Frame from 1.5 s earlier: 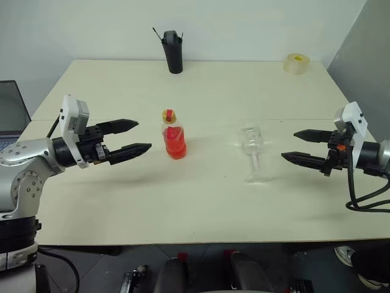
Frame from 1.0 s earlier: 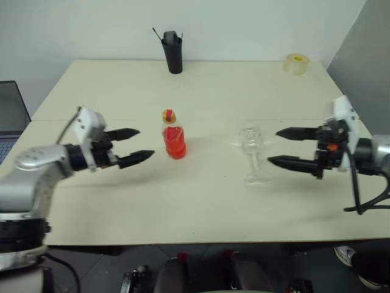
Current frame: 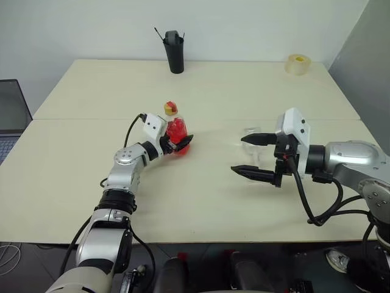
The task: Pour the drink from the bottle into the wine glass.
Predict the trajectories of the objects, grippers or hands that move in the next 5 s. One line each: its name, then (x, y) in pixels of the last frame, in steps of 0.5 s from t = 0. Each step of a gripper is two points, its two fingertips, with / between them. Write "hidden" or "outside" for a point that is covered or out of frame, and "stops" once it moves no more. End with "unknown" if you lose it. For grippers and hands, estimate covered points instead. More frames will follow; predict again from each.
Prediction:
plastic bottle of red drink: (177, 131) (190, 143) (204, 155) (211, 157) (213, 157) (216, 157) (223, 161) (225, 164) (227, 161) stops
yellow bottle cap with red tape: (171, 108) (189, 120) (207, 132) (215, 135) (216, 134) (218, 134) (227, 140) (228, 144) (230, 141) stops
left gripper: (173, 124)/(194, 135) (188, 138)/(206, 149) (203, 151)/(218, 163) (211, 153)/(225, 165) (213, 154)/(228, 167) (218, 154)/(232, 167) (224, 158)/(237, 171) (226, 160)/(239, 173) (229, 157)/(241, 170) stops
right gripper: (240, 139)/(230, 167) (229, 133)/(215, 157) (218, 126)/(199, 147) (222, 123)/(201, 141) (218, 128)/(207, 138) (219, 127)/(210, 139) (221, 133)/(222, 147) (225, 111)/(222, 138) (238, 109)/(221, 129) (236, 122)/(216, 139) (242, 132)/(221, 147)

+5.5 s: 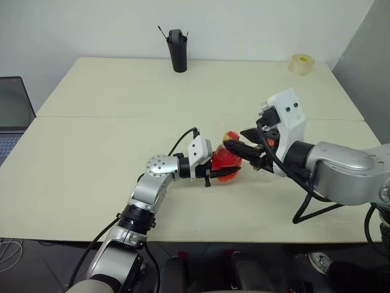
plastic bottle of red drink: (227, 159) (226, 156) (229, 158) (231, 159) (234, 161) (235, 162) (236, 162) (234, 162) (233, 161) stops
yellow bottle cap with red tape: (232, 139) (230, 136) (234, 137) (236, 139) (238, 140) (240, 143) (242, 142) (239, 142) stops
left gripper: (229, 155)/(241, 168) (227, 152)/(241, 165) (230, 154)/(243, 167) (232, 155)/(245, 168) (234, 157)/(247, 170) (235, 159)/(249, 173) (236, 159)/(250, 172) (234, 157)/(247, 170) stops
right gripper: (239, 132)/(222, 142) (235, 129)/(222, 140) (232, 123)/(228, 142) (228, 116)/(233, 144) (228, 111)/(232, 142) (230, 108)/(225, 140) (227, 117)/(216, 143) (268, 125)/(257, 148) (230, 124)/(220, 150) (243, 123)/(232, 147) (255, 123)/(243, 145)

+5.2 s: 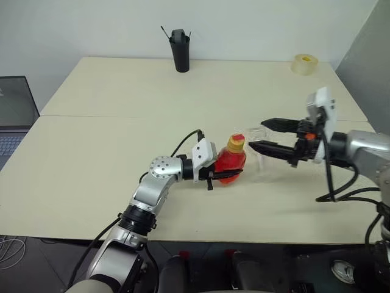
yellow bottle cap with red tape: (236, 142) (237, 141) (238, 141) (238, 141) (239, 141) (239, 141) (240, 143) (241, 137) (246, 119) (270, 99) (297, 113)
right gripper: (260, 123)/(248, 143) (242, 126)/(230, 148) (226, 125)/(215, 147) (233, 125)/(221, 145) (238, 127)/(226, 146) (236, 131)/(227, 146) (235, 134)/(231, 145) (232, 130)/(234, 143) (236, 112)/(239, 125) (264, 93)/(260, 102) (286, 95)/(272, 103)

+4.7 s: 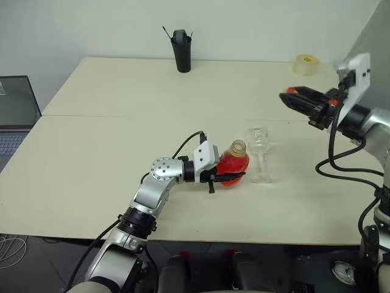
plastic bottle of red drink: (233, 164) (226, 155) (219, 146) (181, 128) (108, 119) (98, 130) stops
yellow bottle cap with red tape: (291, 95) (302, 125) (312, 156) (319, 175) (319, 175) (319, 175) (319, 175) (319, 175) (319, 175) hidden (319, 175)
left gripper: (233, 160)/(246, 173) (223, 150)/(239, 162) (214, 140)/(232, 151) (173, 125)/(194, 131) (98, 120)/(120, 119) (88, 129)/(109, 126) (83, 134)/(116, 130) (77, 139)/(115, 134) (79, 150)/(118, 144) (119, 168)/(144, 175) (170, 158)/(186, 178)
right gripper: (289, 89)/(279, 95) (283, 100)/(268, 109) (278, 111)/(257, 123) (243, 125)/(221, 143) (202, 126)/(183, 146) (197, 125)/(179, 146) (197, 126)/(180, 146) (199, 125)/(181, 145) (201, 127)/(183, 146) (233, 128)/(216, 148) (252, 136)/(239, 148)

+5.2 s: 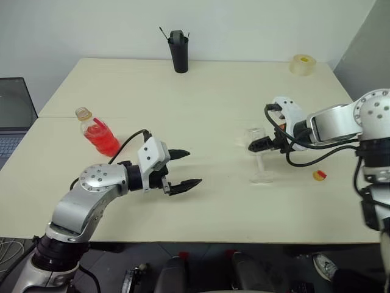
clear wine glass: (260, 153) (260, 153) (260, 153) (260, 140) (236, 91) (181, 104) (182, 129) (185, 129) (187, 129) stops
left gripper: (191, 153)/(203, 179) (196, 159)/(208, 186) (196, 164)/(211, 190) (196, 162)/(211, 188) (179, 154)/(197, 176) (138, 138)/(161, 152) (129, 142)/(152, 156) (129, 141)/(152, 155) (129, 140)/(152, 155) (125, 143)/(148, 157) (109, 142)/(137, 151)
right gripper: (259, 140)/(248, 148) (269, 150)/(246, 150) (270, 157)/(249, 155) (263, 150)/(255, 149) (236, 108)/(228, 112) (188, 115)/(178, 116) (190, 137)/(180, 139) (191, 138)/(177, 145) (192, 140)/(174, 151) (192, 142)/(175, 160) (195, 120)/(180, 143)

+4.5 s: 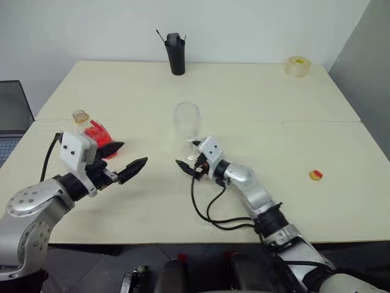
plastic bottle of red drink: (100, 132) (100, 132) (100, 132) (101, 132) (121, 113) (141, 93) (165, 79) (170, 83) (176, 87) (173, 89) (168, 89)
yellow bottle cap with red tape: (317, 175) (318, 175) (319, 176) (319, 177) (321, 178) (323, 179) (325, 179) hidden hidden hidden hidden
clear wine glass: (189, 129) (190, 129) (191, 129) (192, 129) (194, 129) stops
left gripper: (125, 143)/(148, 157) (109, 142)/(137, 151) (93, 140)/(125, 144) (83, 136)/(118, 135) (106, 113)/(137, 115) (128, 91)/(155, 95) (155, 73)/(178, 81) (163, 75)/(178, 88) (170, 77)/(179, 94) (173, 78)/(176, 98) (177, 76)/(172, 99)
right gripper: (192, 142)/(175, 160) (195, 120)/(180, 143) (198, 97)/(185, 126) (203, 82)/(191, 114) (219, 93)/(206, 125) (236, 104)/(221, 136) (257, 115)/(239, 146) (269, 122)/(247, 151) (282, 129)/(255, 156) (278, 136)/(251, 163) (272, 137)/(246, 166)

